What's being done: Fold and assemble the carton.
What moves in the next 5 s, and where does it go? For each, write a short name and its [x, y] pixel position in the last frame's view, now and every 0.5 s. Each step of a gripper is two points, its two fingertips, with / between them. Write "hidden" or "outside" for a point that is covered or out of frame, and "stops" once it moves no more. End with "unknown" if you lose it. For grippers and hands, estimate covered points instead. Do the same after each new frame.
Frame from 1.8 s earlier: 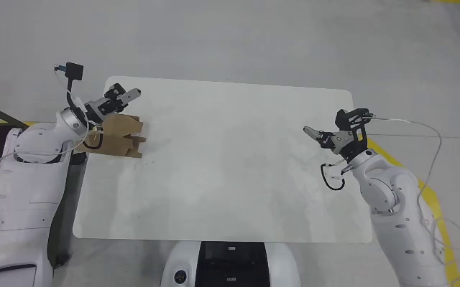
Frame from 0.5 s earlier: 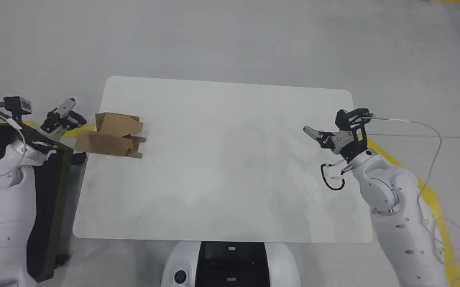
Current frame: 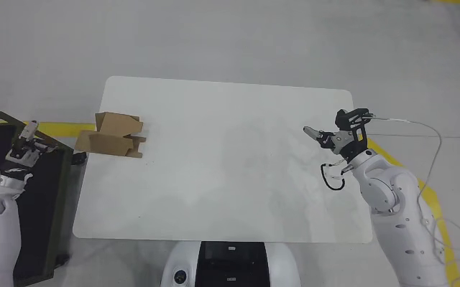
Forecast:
brown cardboard carton: [114, 136] [114, 136] [114, 136] [114, 136] [117, 133] [114, 128] [116, 113] [149, 110] [183, 107] [210, 104] [213, 101]
robot's left gripper: [49, 136]/[32, 122] [65, 150]/[51, 131] [78, 150]/[65, 130] [81, 140]/[74, 129] [80, 133]/[79, 131] [72, 122]/[72, 122] [70, 101]/[70, 101] [107, 76]/[107, 76] [153, 69]/[153, 69] [181, 67]/[181, 67] [183, 65]/[183, 65]

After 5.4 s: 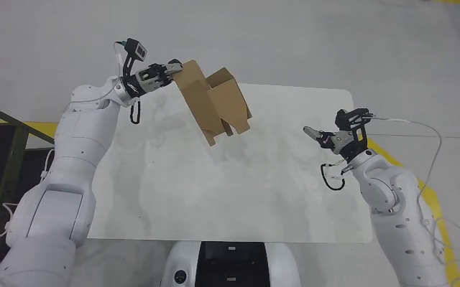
brown cardboard carton: [213, 101] [218, 105] [225, 109] [231, 113] [237, 113] [236, 116] [239, 115] [239, 118] [238, 123] [239, 132] [238, 141]
robot's left gripper: [183, 65]/[183, 65] [189, 68]/[189, 68] [202, 75]/[202, 75] [207, 72]/[207, 72] [212, 72]/[212, 72] [212, 75]/[212, 75] [214, 76]/[214, 75] [219, 75]/[219, 75] [220, 76]/[220, 75] [204, 89]/[202, 69] [202, 117]/[203, 93]
robot's right gripper: [301, 129]/[339, 112] [284, 143]/[306, 128] [292, 141]/[276, 149] [289, 146]/[268, 155] [281, 139]/[258, 158] [274, 137]/[257, 152] [259, 143]/[258, 143] [248, 152]/[248, 152] [246, 153]/[246, 153] [250, 155]/[250, 155] [255, 160]/[255, 160]

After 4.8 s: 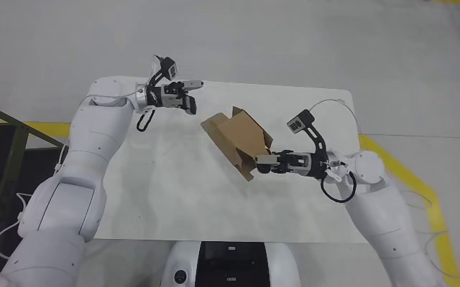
brown cardboard carton: [239, 141] [236, 142] [235, 143] [234, 144] [236, 143] [234, 128] [222, 106] [220, 103] [221, 101] stops
robot's left gripper: [201, 105]/[200, 82] [212, 121]/[211, 99] [212, 129]/[210, 110] [214, 135]/[213, 125] [213, 131]/[213, 131] [205, 115]/[205, 115] [189, 96]/[189, 95] [191, 99]/[191, 98] [192, 99]/[192, 98] [194, 99]/[194, 99] [196, 101]/[196, 101]
robot's right gripper: [254, 159]/[253, 159] [254, 164]/[254, 165] [257, 164]/[256, 164] [256, 165]/[256, 165] [258, 162]/[258, 163] [272, 147]/[254, 154] [288, 135]/[263, 144] [283, 123]/[264, 134] [259, 125]/[256, 127] [253, 126]/[253, 126] [250, 125]/[250, 125]

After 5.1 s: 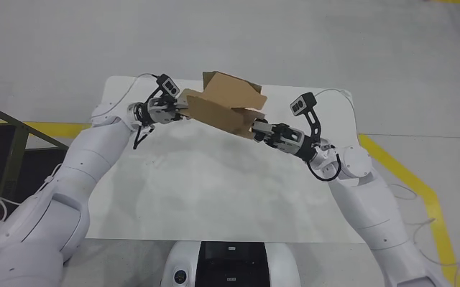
brown cardboard carton: [224, 103] [225, 109] [226, 109] [226, 108] [227, 110] [228, 113] [228, 116] [228, 118] [227, 117] [224, 112] [215, 100]
robot's left gripper: [197, 103]/[197, 103] [203, 113]/[202, 112] [205, 114]/[204, 114] [205, 113]/[205, 113] [206, 116]/[206, 116] [205, 117]/[205, 117] [206, 119]/[205, 119] [204, 117]/[204, 117] [202, 115]/[202, 115] [203, 116]/[203, 115] [188, 100]/[188, 100]
robot's right gripper: [250, 124]/[250, 124] [247, 123]/[247, 123] [243, 124]/[243, 124] [245, 122]/[245, 122] [244, 121]/[244, 122] [243, 121]/[243, 121] [241, 126]/[241, 126] [243, 124]/[242, 124] [243, 124]/[243, 124] [237, 126]/[237, 127] [246, 124]/[246, 124]

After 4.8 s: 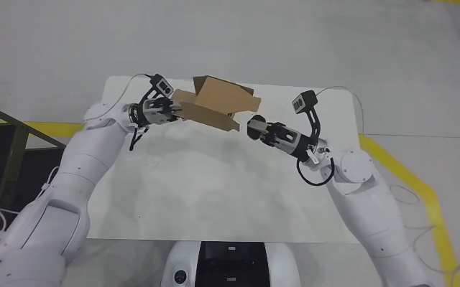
brown cardboard carton: [216, 102] [213, 96] [216, 96] [222, 96] [223, 97] [223, 98] [224, 100] [224, 103] [226, 106] stops
robot's left gripper: [192, 104]/[192, 104] [189, 100]/[189, 100] [194, 101]/[194, 101] [199, 106]/[199, 106] [200, 109]/[200, 109] [201, 113]/[201, 112] [201, 115]/[201, 115] [203, 120]/[203, 120] [206, 124]/[206, 124] [206, 126]/[206, 125] [210, 133]/[210, 132]
robot's right gripper: [246, 122]/[246, 122] [241, 128]/[241, 128] [235, 125]/[235, 125] [242, 117]/[242, 117] [250, 108]/[250, 108] [255, 105]/[255, 105] [257, 104]/[257, 104] [257, 105]/[257, 105] [254, 107]/[254, 107] [262, 103]/[262, 103] [258, 105]/[258, 106]

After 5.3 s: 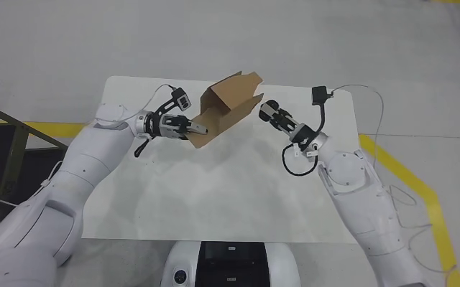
brown cardboard carton: [224, 107] [221, 109] [221, 118] [223, 119] [224, 120] [227, 133] [229, 147] [229, 152] [230, 150] [236, 141] [242, 131]
robot's left gripper: [209, 131]/[209, 130] [206, 132]/[206, 132] [205, 140]/[205, 140] [205, 140]/[205, 140] [205, 140]/[205, 140] [208, 156]/[208, 156] [207, 170]/[207, 170] [205, 169]/[205, 169] [204, 170]/[204, 170] [192, 148]/[192, 136] [198, 141]/[197, 132]
robot's right gripper: [259, 104]/[259, 104] [258, 121]/[257, 122] [273, 133]/[266, 125] [273, 133]/[266, 125] [273, 133]/[266, 125] [279, 126]/[270, 126] [282, 123]/[269, 129] [272, 130]/[265, 135] [263, 136]/[263, 136] [268, 129]/[268, 129] [267, 123]/[267, 123]

